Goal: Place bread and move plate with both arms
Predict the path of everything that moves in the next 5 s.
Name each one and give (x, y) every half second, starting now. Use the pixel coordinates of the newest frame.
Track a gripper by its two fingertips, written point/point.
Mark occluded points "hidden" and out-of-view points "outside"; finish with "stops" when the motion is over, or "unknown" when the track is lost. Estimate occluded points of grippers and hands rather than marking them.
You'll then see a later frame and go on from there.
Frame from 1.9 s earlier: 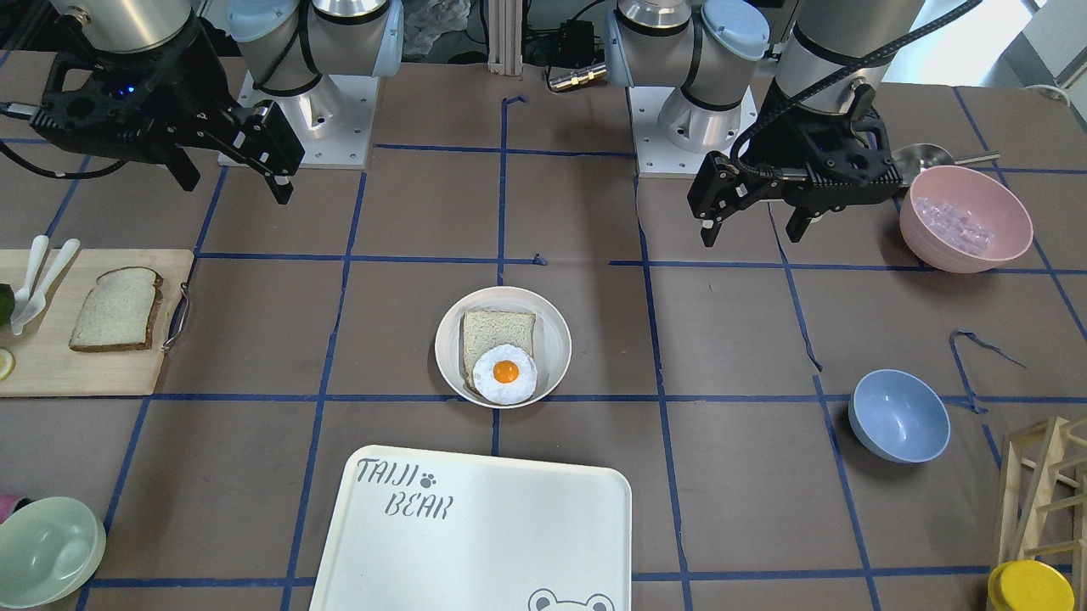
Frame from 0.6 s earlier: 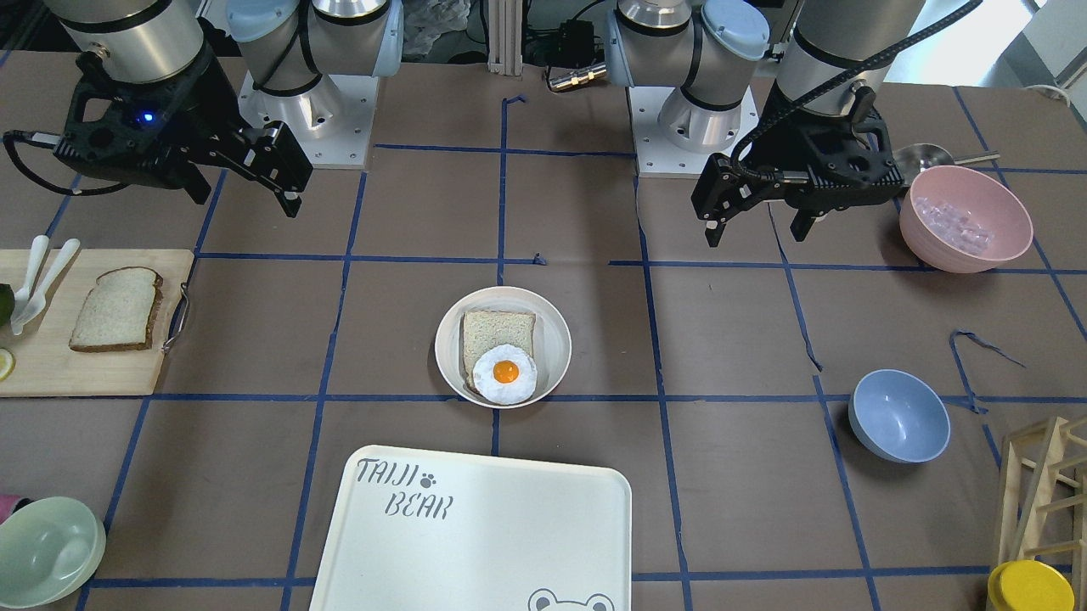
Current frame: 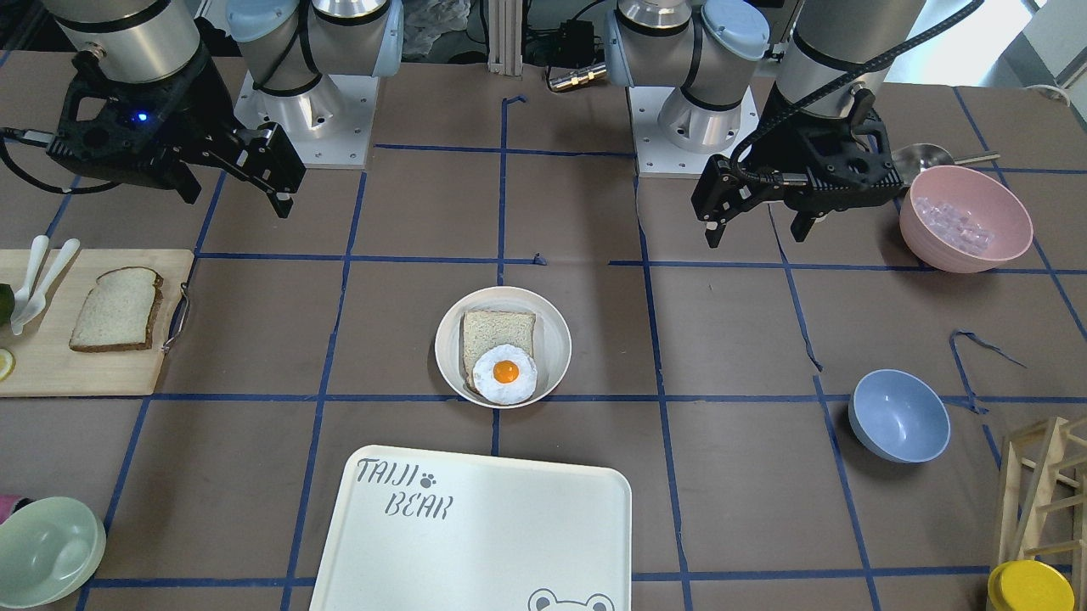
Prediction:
plain bread slice: (117, 309) (117, 309) (117, 309) (117, 309) (117, 309) (117, 309) (117, 309) (114, 310) (110, 311) (103, 314) (91, 317)
robot's left gripper: (791, 238)/(714, 243) (789, 240)/(713, 245) (790, 245)/(714, 250) (799, 250)/(725, 259) stops
robot's right gripper: (284, 210)/(200, 197) (278, 214)/(192, 203) (242, 250)/(161, 233) (191, 280)/(134, 268) (170, 315)/(122, 309) (167, 314)/(132, 311) (161, 306)/(133, 304) (154, 303)/(146, 303) (149, 303)/(143, 302) (144, 302)/(143, 302) (128, 306)/(127, 306)

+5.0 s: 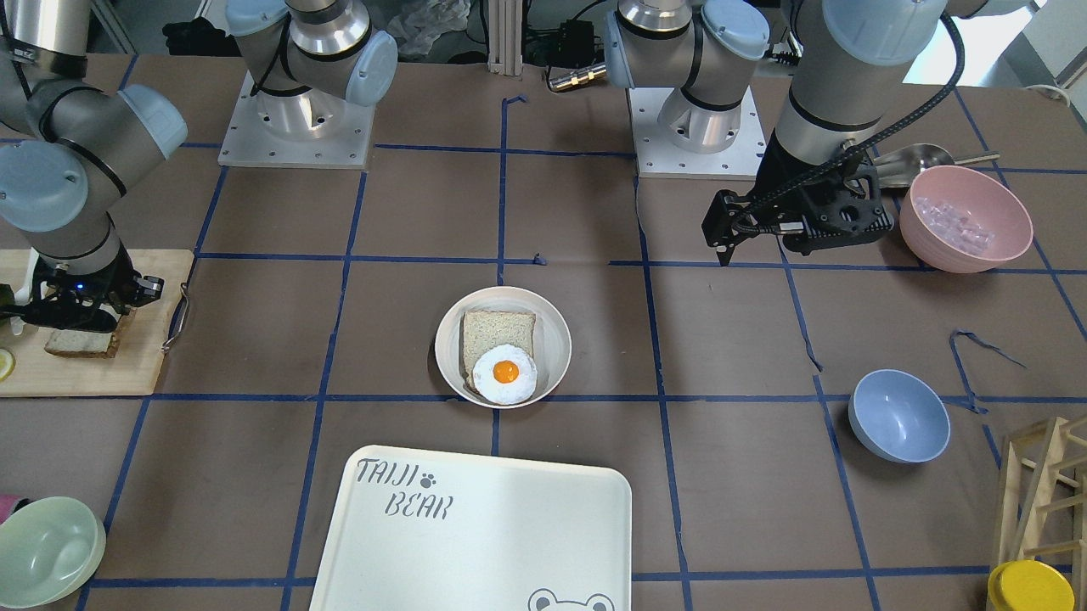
plain bread slice: (90, 317) (110, 305) (130, 292) (259, 304) (388, 317) (440, 329) (455, 342) (469, 354) (480, 354) (490, 351) (500, 348)
robot's right gripper: (126, 306)/(125, 306) (109, 286)/(109, 286) (124, 261)/(123, 260) (275, 253)/(274, 253) (425, 269)/(424, 268) (464, 298)/(463, 298) (468, 309)/(468, 309) (487, 318)/(486, 318) (510, 314)/(509, 314) (524, 329)/(494, 324) (442, 327)/(371, 321)

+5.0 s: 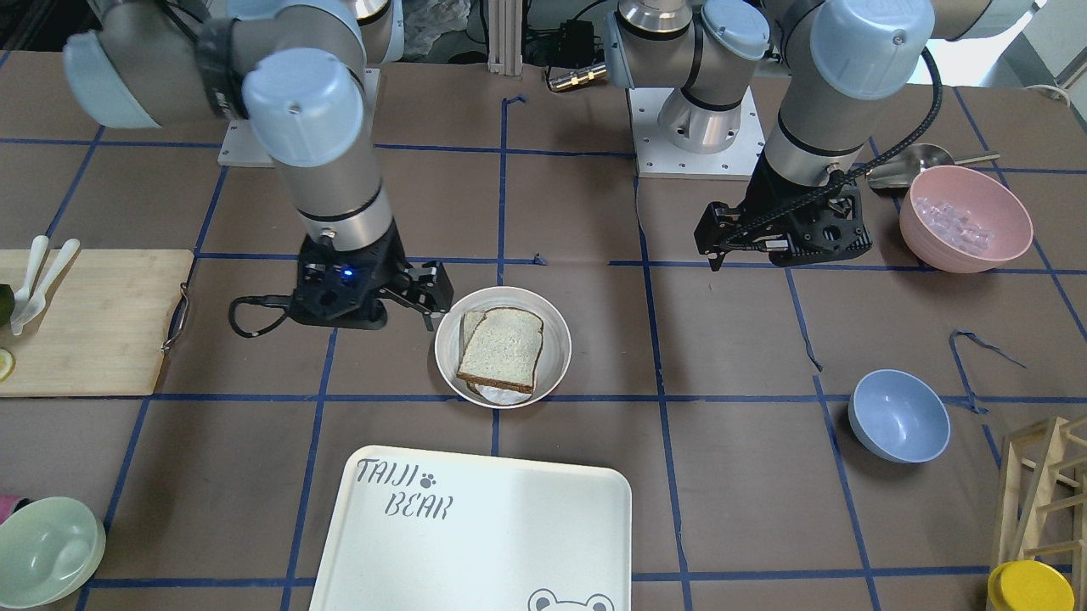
plain bread slice: (501, 348) (501, 348) (501, 348) (501, 348) (501, 348) (501, 348) (500, 349) (494, 353) (488, 357) (482, 404) (477, 473)
round white plate: (503, 346) (503, 346) (503, 346) (503, 346) (503, 346) (503, 346) (502, 347) (497, 352) (492, 357) (487, 402) (482, 470)
bread slice with egg topping: (498, 346) (498, 346) (498, 346) (498, 346) (498, 346) (498, 346) (496, 347) (491, 352) (486, 357) (480, 402) (474, 470)
fried egg: (504, 373) (504, 373) (504, 373) (504, 373) (504, 373) (504, 373) (504, 375) (500, 380) (496, 385) (492, 434) (489, 505)
robot's left gripper: (786, 258)/(716, 266) (789, 286)/(719, 294) (749, 325)/(682, 330) (663, 360)/(601, 356) (620, 371)/(561, 367) (590, 368)/(553, 363) (585, 363)/(556, 359) (579, 361)/(559, 358) (564, 359)/(562, 359) (564, 367)/(562, 366) (577, 424)/(574, 424)
robot's right gripper: (433, 322)/(361, 317) (358, 243)/(273, 244) (335, 220)/(244, 221) (321, 215)/(227, 219) (313, 220)/(215, 224) (312, 226)/(213, 229) (315, 226)/(217, 229) stops

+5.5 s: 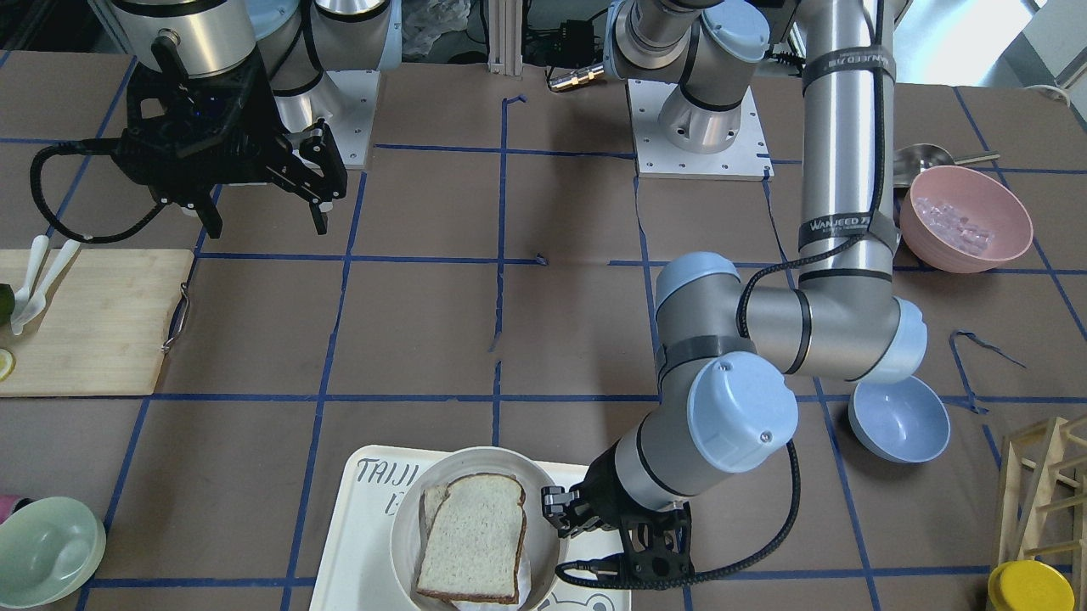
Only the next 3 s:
plain bread slice: (472, 538) (470, 559) (470, 572) stops
round white plate: (477, 533) (476, 552) (473, 563) stops
bread slice with egg topping: (469, 533) (468, 553) (466, 566) stops
fried egg: (486, 572) hidden (489, 599) stops
robot's left gripper: (567, 525)/(564, 525) (559, 562)/(556, 562) (567, 565)/(547, 566) (635, 545)/(567, 550) (749, 450)/(667, 452) (802, 322)/(719, 325) (790, 277)/(713, 281)

